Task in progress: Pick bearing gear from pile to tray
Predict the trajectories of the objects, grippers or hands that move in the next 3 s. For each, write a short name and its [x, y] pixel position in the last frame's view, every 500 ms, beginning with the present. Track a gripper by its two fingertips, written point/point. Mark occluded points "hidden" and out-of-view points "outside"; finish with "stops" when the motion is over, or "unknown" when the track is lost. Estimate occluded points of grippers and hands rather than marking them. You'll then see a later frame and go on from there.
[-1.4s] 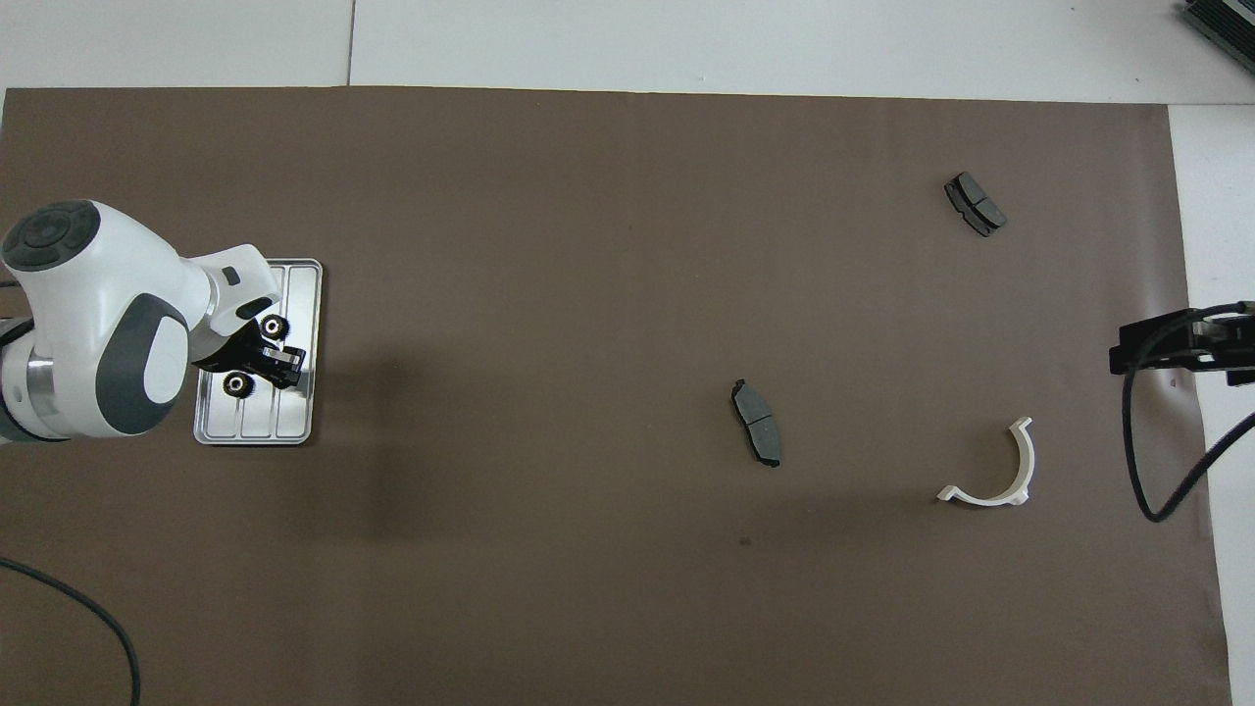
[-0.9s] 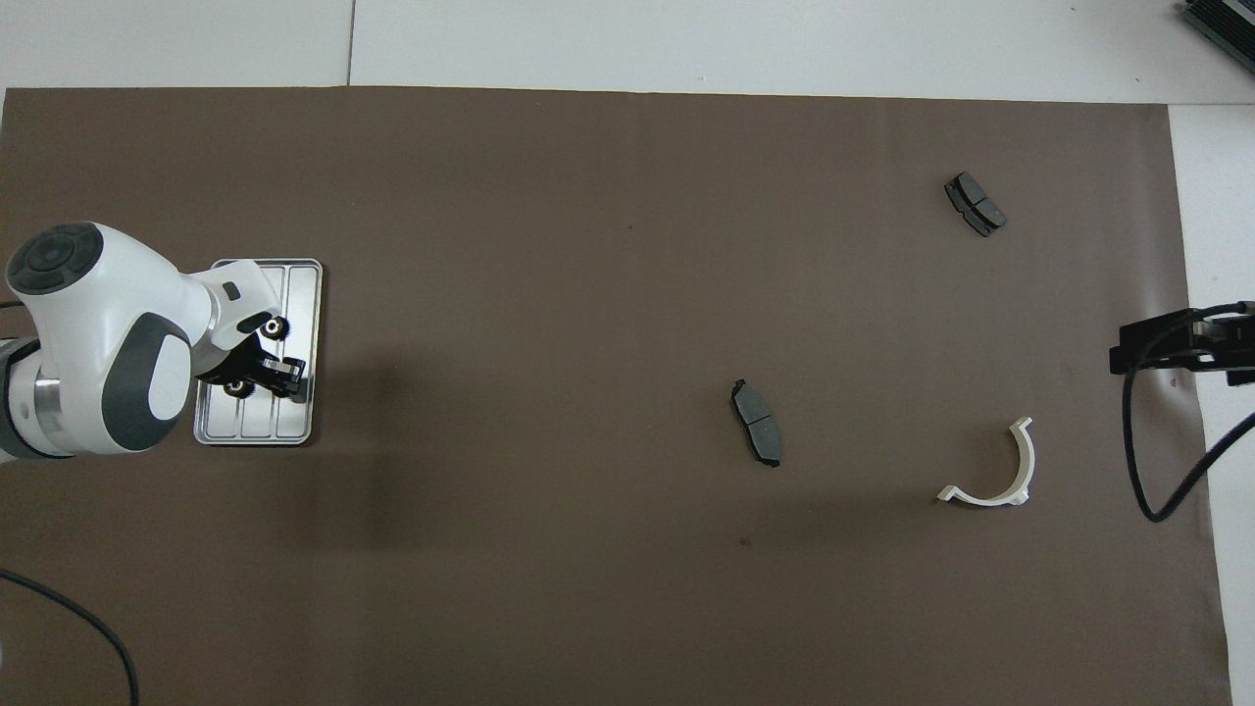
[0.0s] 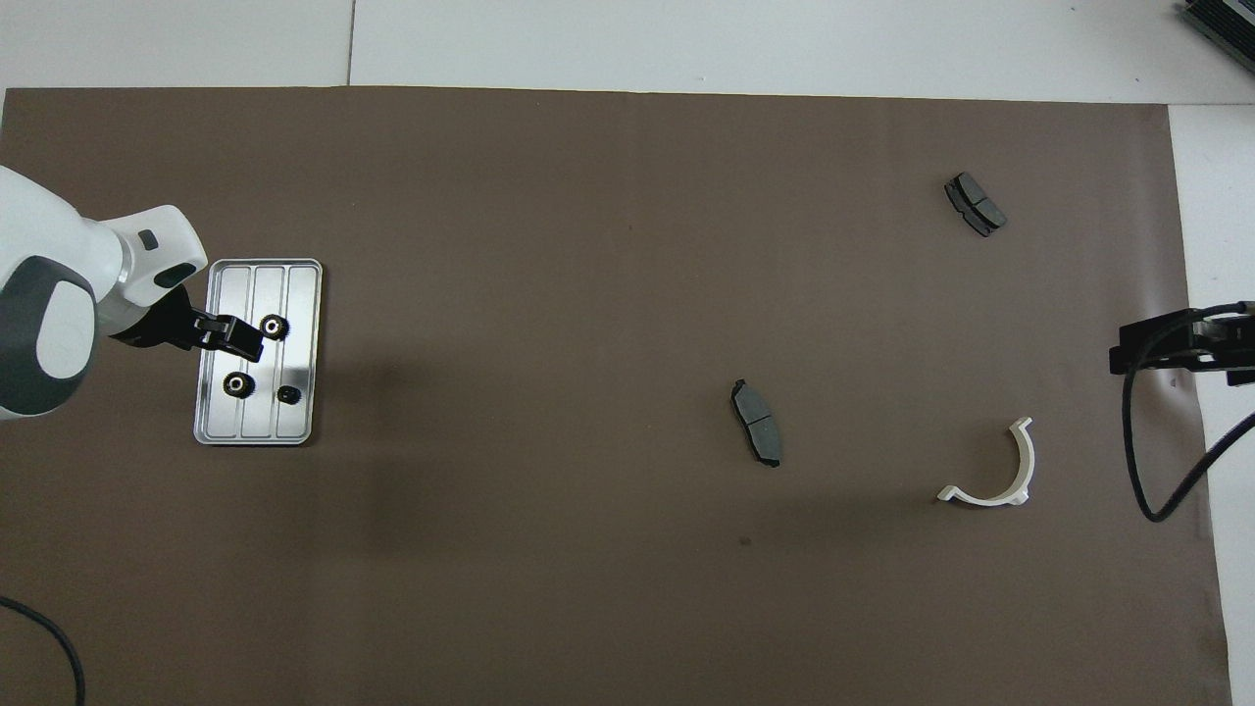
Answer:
robot's left gripper: [235, 338]/[167, 327] [147, 303]/[55, 291] [86, 311]/outside [13, 337]/outside [58, 309]/outside [114, 297]/outside [124, 303]/[9, 293]

